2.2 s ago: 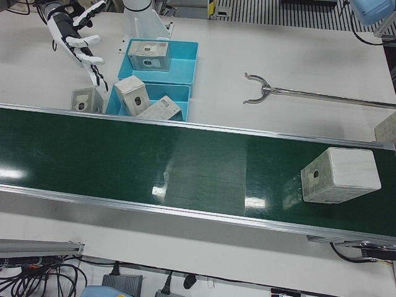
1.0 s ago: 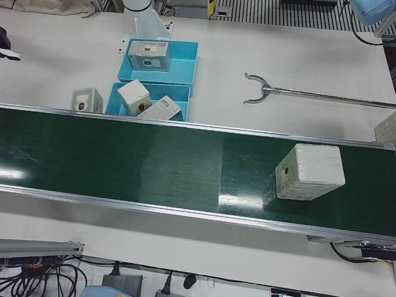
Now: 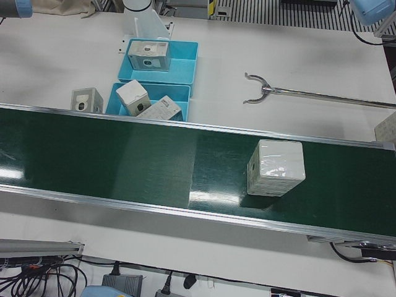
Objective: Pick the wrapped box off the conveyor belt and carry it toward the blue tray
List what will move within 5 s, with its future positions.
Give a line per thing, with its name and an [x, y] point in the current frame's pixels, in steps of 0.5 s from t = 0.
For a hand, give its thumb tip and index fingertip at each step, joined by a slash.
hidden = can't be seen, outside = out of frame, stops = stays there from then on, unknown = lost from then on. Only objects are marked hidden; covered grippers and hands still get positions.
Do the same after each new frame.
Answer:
plastic-wrapped white box: [274, 168] [258, 166] [243, 164] [229, 163] [214, 161] [199, 159] [183, 158] [167, 156] [151, 154] [136, 152] [120, 150]

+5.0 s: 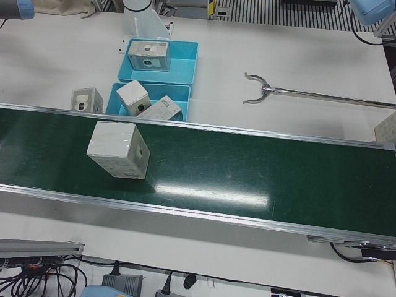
plastic-wrapped white box: [120, 150] [106, 149] [92, 147] [78, 145] [65, 144] [53, 142] [38, 141] [28, 139] [19, 138] [8, 137] [9, 126]

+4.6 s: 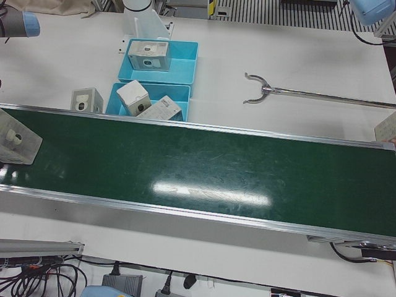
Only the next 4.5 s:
plastic-wrapped white box: [6, 137] [10, 123] [18, 108] [44, 84] [70, 60] [92, 45] [109, 45] [136, 38] [160, 43] [174, 66]
plastic-wrapped white box: [389, 130] hidden hidden hidden hidden [382, 185] [372, 183] [357, 181] [341, 179] [328, 177]
five-fingered robot hand: outside outside outside outside outside [71, 15]/[74, 36] [92, 15]/[94, 31] [119, 8]/[126, 21] [134, 2]/[146, 15] [130, 2]/[141, 19]

